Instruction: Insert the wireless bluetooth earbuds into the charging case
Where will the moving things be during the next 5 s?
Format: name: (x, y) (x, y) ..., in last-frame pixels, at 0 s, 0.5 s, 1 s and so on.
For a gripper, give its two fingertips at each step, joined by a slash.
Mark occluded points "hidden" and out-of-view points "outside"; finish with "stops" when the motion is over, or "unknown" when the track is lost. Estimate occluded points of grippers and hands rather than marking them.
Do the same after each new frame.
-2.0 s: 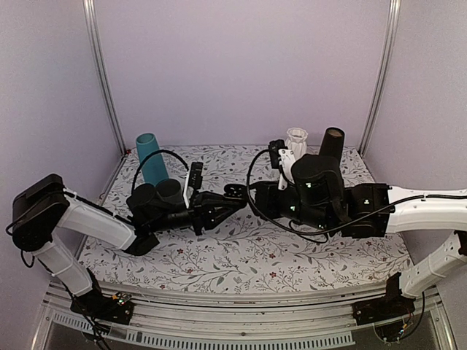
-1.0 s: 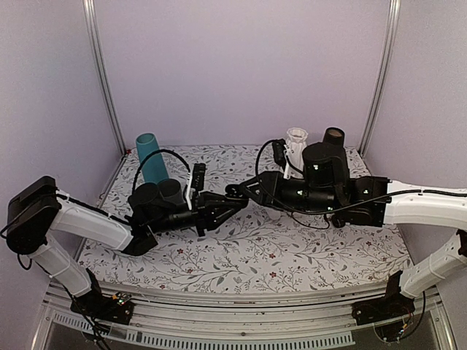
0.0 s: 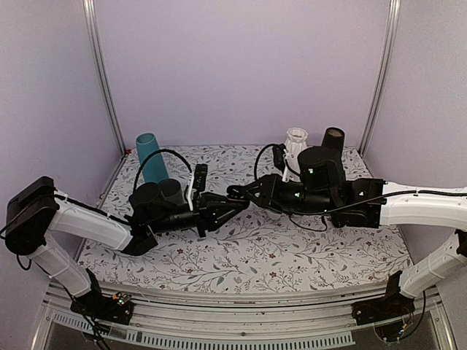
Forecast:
black charging case: (238, 196) (238, 197) (239, 200) (239, 204) (239, 208) (240, 211) (241, 214) (239, 212) (238, 212) (238, 210) (240, 214)
black earbud: (241, 193) (243, 194) (243, 198) (243, 202) (243, 207) (244, 210) (244, 213) (243, 211) (242, 210) (243, 209) (244, 214)
robot's left gripper: (240, 203)/(241, 207) (240, 203)/(241, 207) (237, 204)/(239, 209) (238, 210)/(239, 216) (239, 215)/(240, 221) (240, 218)/(240, 223) (240, 220)/(240, 226) (238, 218)/(239, 223) (237, 218)/(238, 223) (237, 215)/(237, 221) (239, 219)/(239, 224)
robot's right gripper: (243, 190)/(249, 193) (246, 190)/(250, 192) (247, 189)/(250, 190) (249, 199)/(252, 198) (249, 208)/(253, 206) (250, 212)/(254, 209) (251, 216)/(254, 212) (249, 215)/(252, 212) (251, 214)/(254, 211) (256, 217)/(259, 213) (251, 217)/(254, 213)

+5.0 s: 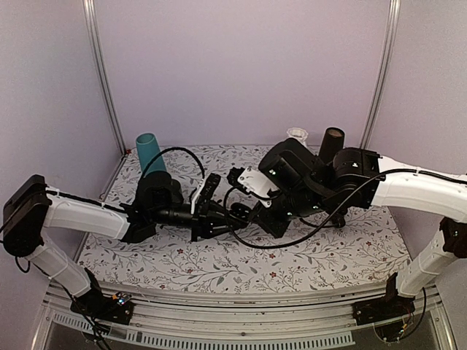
black charging case: (240, 214) (240, 219) (242, 219) (242, 220) (242, 222) (241, 222) (240, 223) (239, 224) (236, 225) (232, 222) (231, 216)
robot's left gripper: (239, 220)/(238, 225) (238, 225)/(237, 230) (240, 226)/(239, 231) (240, 227)/(239, 231) (240, 229)/(239, 233) (240, 230)/(239, 235) (240, 231)/(238, 236) (238, 232)/(237, 237) (237, 233)/(236, 238) (234, 229)/(234, 234) (234, 220)/(233, 225)
robot's right gripper: (251, 218)/(254, 214) (252, 224)/(255, 219) (255, 223)/(257, 219) (254, 224)/(256, 220) (250, 225)/(253, 220) (249, 227)/(251, 223) (249, 228)/(251, 223) (247, 228)/(249, 224) (240, 230)/(245, 221) (236, 225)/(243, 215) (229, 212)/(240, 201)

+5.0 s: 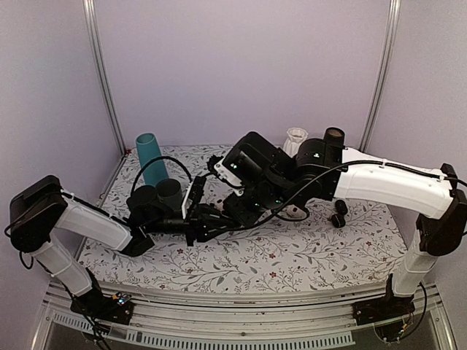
black charging case: (231, 216) (230, 208) (232, 204) (231, 202) (230, 201) (227, 198) (225, 200) (226, 202) (226, 202) (224, 195) (226, 197)
black earbud: hidden hidden (237, 204) (236, 202) (235, 201) (232, 198) (231, 200) (231, 202) (231, 202) (230, 196) (231, 198)
robot's left gripper: (234, 220)/(233, 224) (234, 213)/(233, 218) (234, 211)/(234, 216) (233, 209)/(233, 214) (232, 210)/(232, 215) (229, 206)/(229, 211) (228, 207)/(227, 213) (228, 210)/(227, 216) (229, 209)/(228, 215) (228, 202)/(227, 209) (230, 204)/(229, 211)
robot's right gripper: (227, 212)/(239, 200) (225, 201)/(244, 188) (234, 188)/(255, 180) (237, 195)/(257, 191) (236, 200)/(254, 197) (238, 207)/(254, 204) (238, 191)/(252, 189) (234, 196)/(249, 193) (236, 200)/(252, 195) (243, 196)/(255, 197) (235, 194)/(241, 199)

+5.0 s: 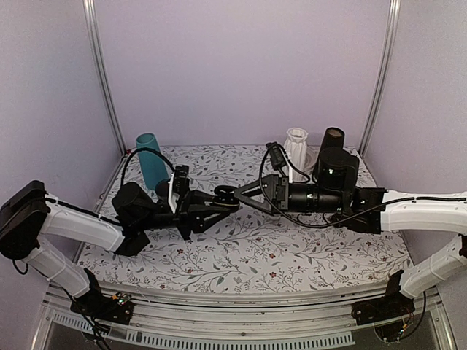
black charging case: (226, 197) (229, 199) (230, 200) (231, 199) (232, 196) (243, 189) (257, 189) (266, 193) (266, 194) (267, 196) (267, 200)
robot's left gripper: (230, 204)/(229, 211) (231, 207)/(231, 213) (233, 206)/(232, 213) (233, 206)/(232, 212) (232, 200)/(232, 210) (220, 190)/(229, 212) (207, 185)/(227, 193) (207, 200)/(215, 203) (209, 203)/(216, 205) (212, 204)/(215, 205) (219, 215)/(221, 216)
robot's right gripper: (235, 194)/(241, 199) (234, 192)/(239, 196) (237, 192)/(239, 193) (238, 193)/(239, 193) (240, 190)/(241, 190) (253, 179)/(254, 178) (267, 185)/(268, 184) (276, 185)/(277, 185) (276, 186)/(277, 186) (276, 187)/(277, 186) (277, 192)/(278, 192)

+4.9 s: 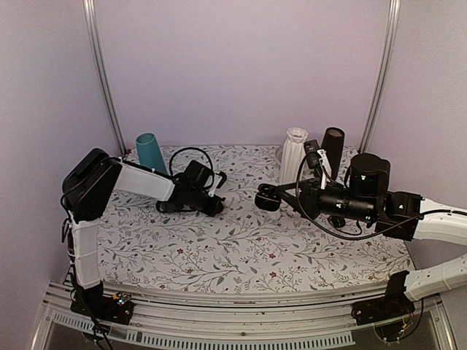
black charging case: (268, 198) (265, 207) (262, 215) (263, 217) (267, 218) (272, 219) (278, 216) (281, 217) (282, 217) stops
robot's left gripper: (218, 208)/(221, 209) (231, 236)/(233, 238) (237, 249)/(239, 253) (233, 238)/(238, 249) (240, 238)/(243, 243) (238, 244)/(243, 250) (237, 246)/(243, 253) stops
robot's right gripper: (277, 190)/(279, 189) (271, 200)/(273, 200) (270, 207)/(271, 207) (271, 209)/(272, 208) (274, 208)/(276, 207) (280, 211)/(282, 210) (288, 208)/(290, 208) (291, 210)/(292, 209) stops

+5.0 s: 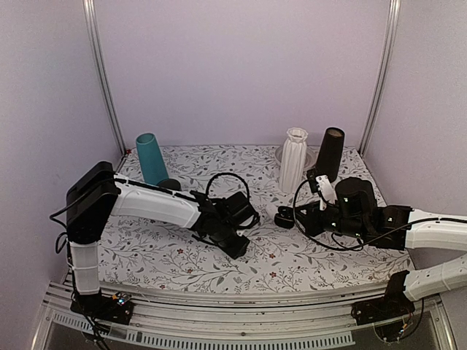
black charging case: (285, 217) (285, 218) (285, 218) (282, 221) (276, 223) (267, 217) (263, 207) stops
robot's left gripper: (236, 248)/(244, 254) (233, 250)/(239, 254) (235, 250)/(240, 254) (235, 248)/(239, 251) (238, 214)/(241, 216) (254, 181)/(256, 183) (258, 182)/(259, 185) (259, 185)/(260, 189) (259, 191)/(259, 195) (260, 191)/(260, 196) (262, 194)/(262, 201)
robot's right gripper: (294, 211)/(295, 210) (293, 211)/(295, 210) (293, 211)/(294, 211) (291, 213)/(293, 213) (285, 214)/(287, 214) (272, 212)/(273, 211) (270, 199)/(271, 199) (267, 191)/(268, 190) (268, 193)/(269, 192) stops

